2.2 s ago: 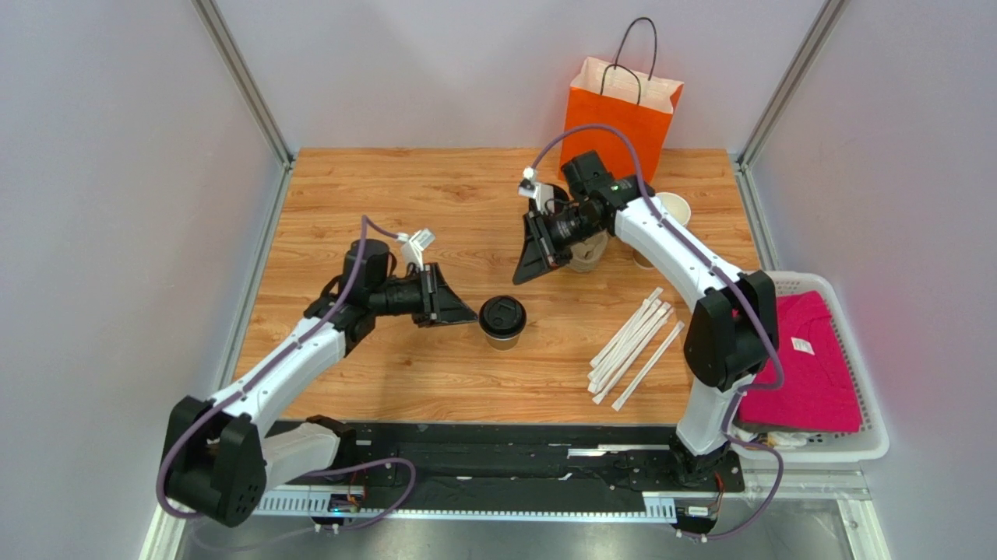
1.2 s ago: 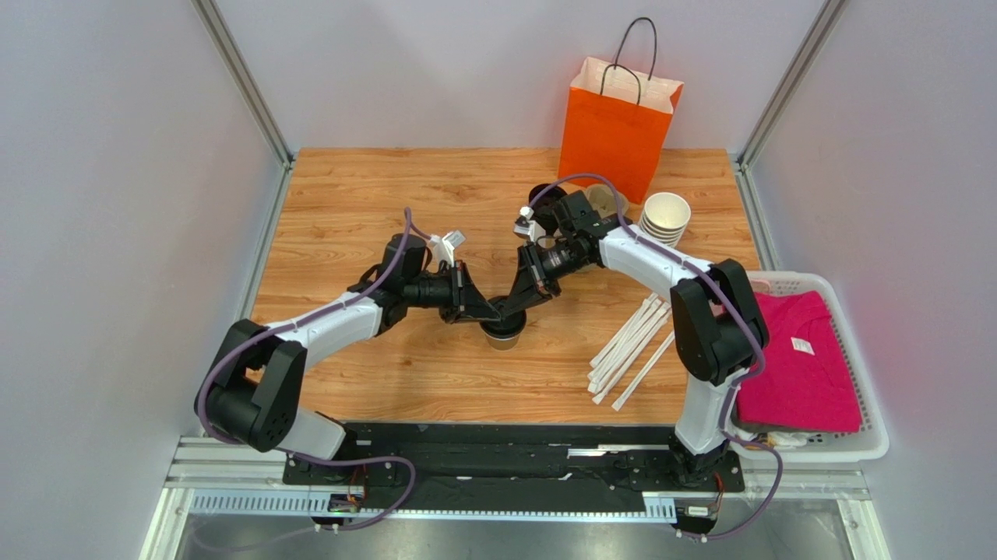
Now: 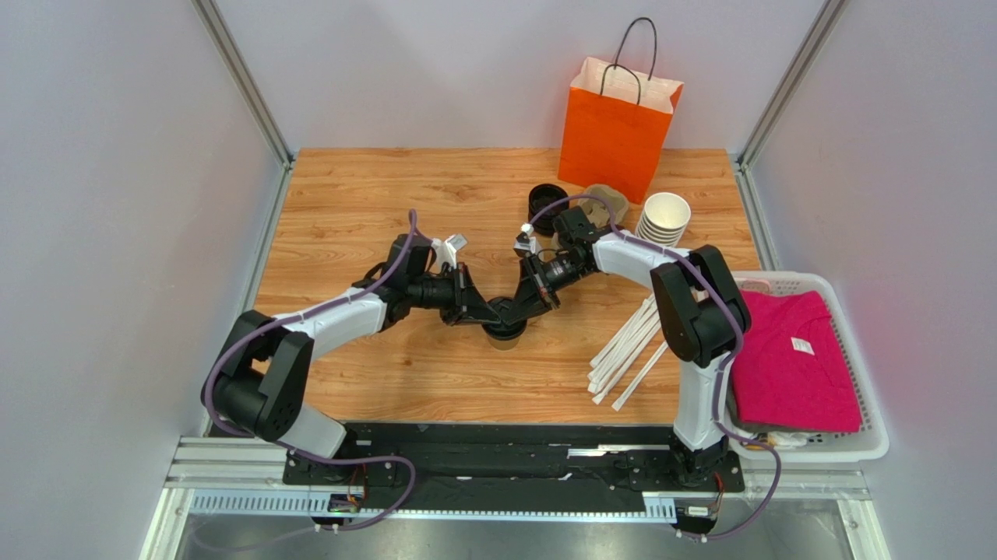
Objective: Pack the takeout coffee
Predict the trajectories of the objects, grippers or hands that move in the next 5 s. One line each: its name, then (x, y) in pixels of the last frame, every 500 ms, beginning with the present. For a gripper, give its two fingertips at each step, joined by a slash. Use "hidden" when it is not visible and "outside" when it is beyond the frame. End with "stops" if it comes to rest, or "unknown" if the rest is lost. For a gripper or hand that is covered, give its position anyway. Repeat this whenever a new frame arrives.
robot's left gripper: (497, 319)/(497, 319) (497, 320)/(497, 320) (498, 321)/(498, 321) (500, 319)/(500, 319) (501, 316)/(501, 316) (506, 330)/(506, 330) (500, 327)/(500, 327) (493, 305)/(495, 304) (508, 305)/(509, 305) (505, 309)/(505, 309) (505, 303)/(510, 300)
robot's right gripper: (506, 323)/(506, 323) (508, 324)/(508, 325) (507, 324)/(507, 324) (502, 324)/(502, 324) (503, 300)/(503, 300) (502, 305)/(502, 305) (505, 312)/(505, 312) (503, 308)/(504, 309) (509, 292)/(509, 293) (512, 303)/(512, 303) (505, 294)/(508, 296)

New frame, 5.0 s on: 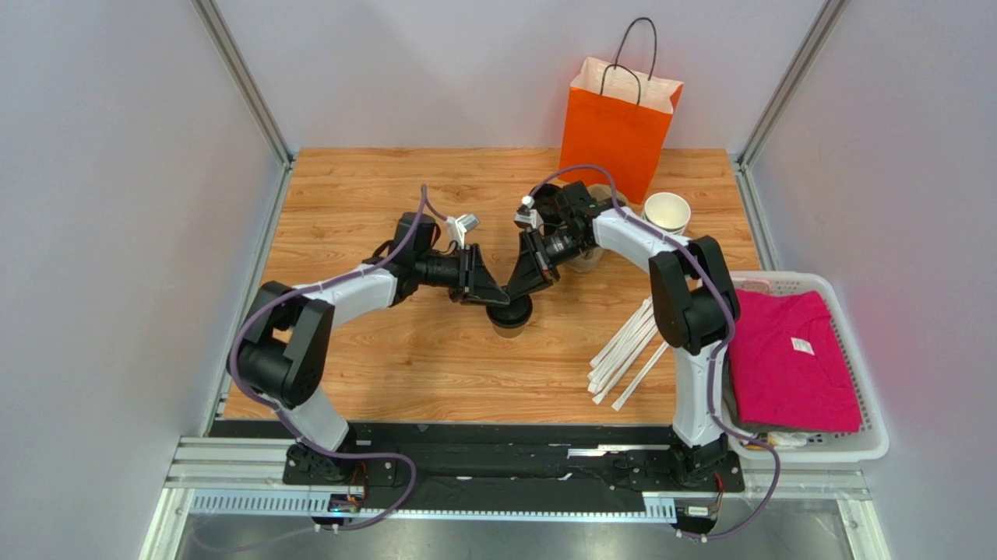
coffee cup with black lid: (509, 311) (509, 311) (507, 311) (503, 295) (495, 262) (491, 247) stops
robot's left gripper: (505, 303)/(510, 300) (456, 260)/(470, 257) (402, 250)/(421, 240) (401, 252)/(419, 240) (399, 251)/(416, 238) (401, 258)/(418, 246) (407, 263)/(422, 255) stops
robot's right gripper: (505, 294)/(508, 296) (519, 281)/(537, 272) (523, 356)/(550, 337) (501, 330)/(531, 317) (482, 285)/(511, 276) (488, 277)/(516, 267) (568, 232)/(582, 221) (586, 261)/(593, 253) stops

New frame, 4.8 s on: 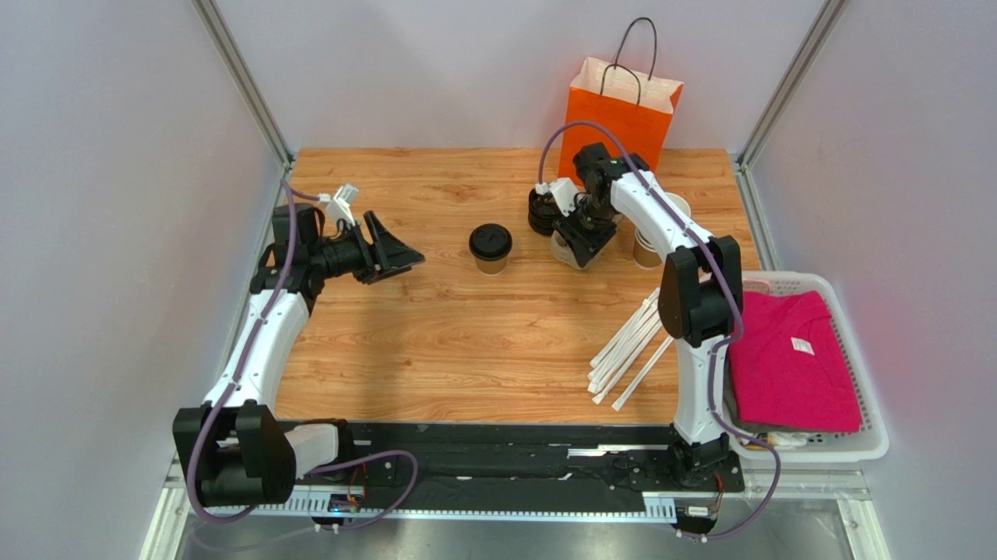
robot's left gripper: (409, 266)/(423, 257) (410, 266)/(423, 257) (410, 266)/(423, 257) (410, 266)/(423, 256) (410, 265)/(423, 255) (410, 265)/(423, 255) (410, 265)/(423, 255) (410, 265)/(423, 255) (410, 265)/(423, 255) (410, 265)/(423, 255) (436, 213)/(453, 209)
robot's right gripper: (583, 265)/(592, 256) (579, 260)/(588, 251) (577, 259)/(584, 252) (578, 256)/(582, 252) (580, 249)/(580, 249) (587, 235)/(587, 235) (589, 216)/(589, 216) (584, 221)/(584, 221) (595, 251)/(595, 251) (590, 241)/(590, 241) (596, 259)/(596, 259)

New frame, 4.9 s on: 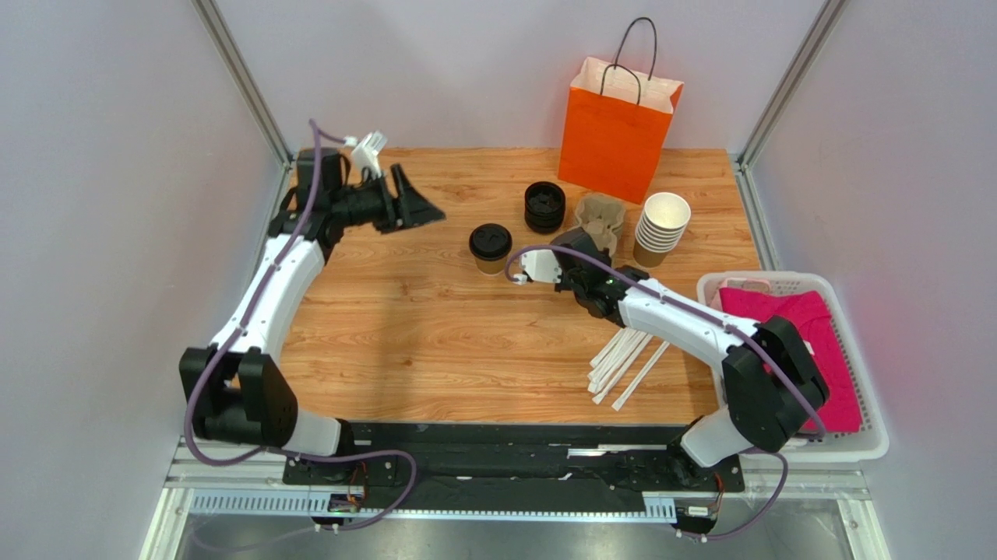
single pulp cup carrier: (594, 233) (591, 244) (589, 252) (589, 254) (589, 254) (590, 253) (594, 248) (597, 236) stops
stack of pulp cup carriers: (592, 243) (590, 254) stops
robot's left gripper: (430, 221)/(446, 216) (514, 206)/(533, 207) (550, 229)/(570, 231) (559, 246)/(579, 245) (565, 255)/(579, 253) (576, 254)/(576, 254) (581, 251)/(581, 251) (587, 234)/(587, 234) (581, 249)/(581, 249) (581, 235)/(581, 235) (579, 235)/(579, 235)
robot's right gripper: (596, 258)/(596, 258) (599, 275)/(599, 275) (599, 284)/(599, 284) (599, 287)/(599, 287) (598, 289)/(598, 289) (598, 289)/(598, 289) (595, 295)/(603, 274) (596, 278)/(615, 249) (612, 268)/(628, 252) (622, 246)/(626, 244) (630, 247)/(633, 245)

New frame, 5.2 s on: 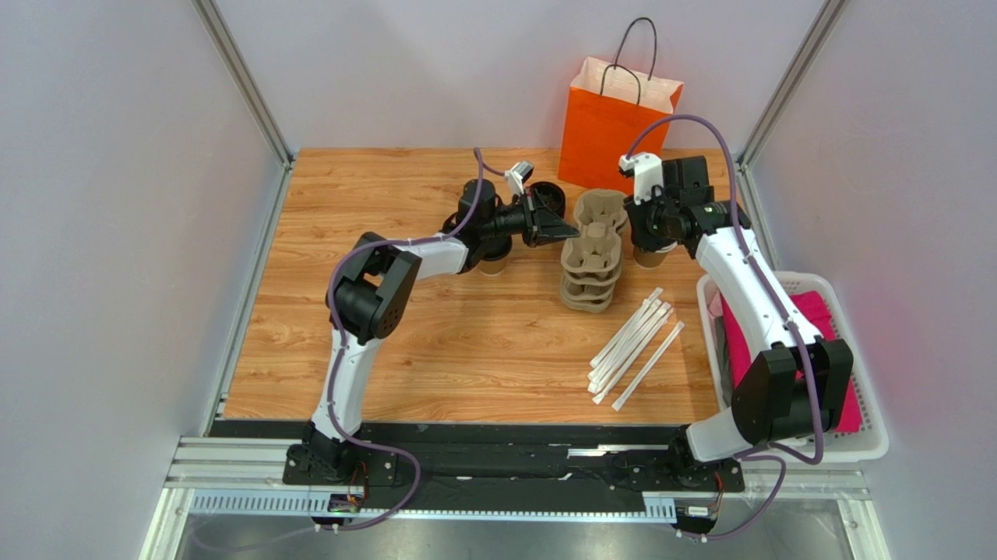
single pulp cup carrier: (595, 232) (595, 232) (594, 234) (592, 235) (592, 234) (592, 231) (588, 222) (557, 189) (496, 161) (460, 162) (439, 165)
robot's left gripper: (580, 233)/(580, 233) (580, 232)/(580, 232) (578, 236)/(578, 236) (576, 235)/(576, 235) (575, 234)/(575, 234) (575, 233)/(575, 233) (574, 231)/(574, 231) (540, 185)/(540, 185) (473, 170)/(473, 170) (442, 168)/(442, 168) (419, 172)/(419, 172)
robot's right gripper: (633, 241)/(637, 239) (621, 238)/(626, 237) (621, 244)/(626, 243) (623, 252)/(629, 250) (618, 243)/(625, 242) (618, 259)/(625, 258) (613, 255)/(624, 254) (596, 278)/(614, 270) (577, 303)/(589, 285) (585, 300)/(586, 297) (584, 283)/(584, 283)

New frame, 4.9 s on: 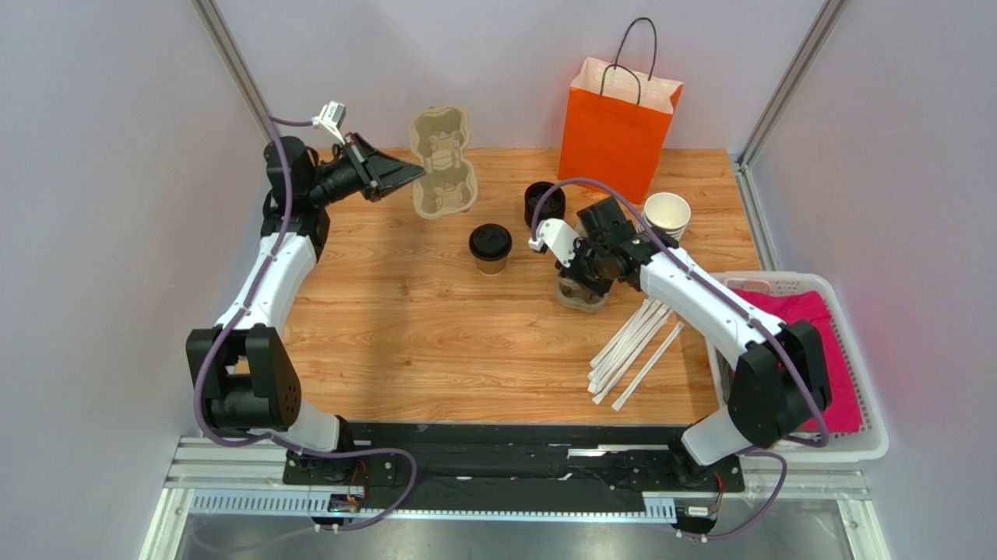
single pulp cup carrier: (442, 162) (427, 175) (407, 193) (400, 207) (380, 236) (362, 264) (352, 275) stops
stack of pulp cup carriers: (590, 264) (590, 262) (590, 262) (590, 257) (593, 246) stops
robot's left gripper: (422, 169)/(422, 169) (408, 182)/(408, 182) (387, 201)/(387, 201) (380, 215)/(380, 215) (367, 235)/(367, 235) (341, 269)/(341, 269) (323, 282)/(345, 274) (293, 230)/(327, 234) (299, 226)/(333, 233) (302, 225)/(335, 230) (304, 220)/(336, 224)
robot's right gripper: (583, 285)/(583, 284) (582, 296)/(583, 296) (582, 297)/(582, 296) (582, 299)/(582, 299) (583, 277)/(586, 273) (581, 285)/(593, 260) (579, 247)/(602, 214) (622, 138)/(661, 108) (617, 130)/(652, 102) (630, 128)/(648, 112) (642, 124)/(642, 124)

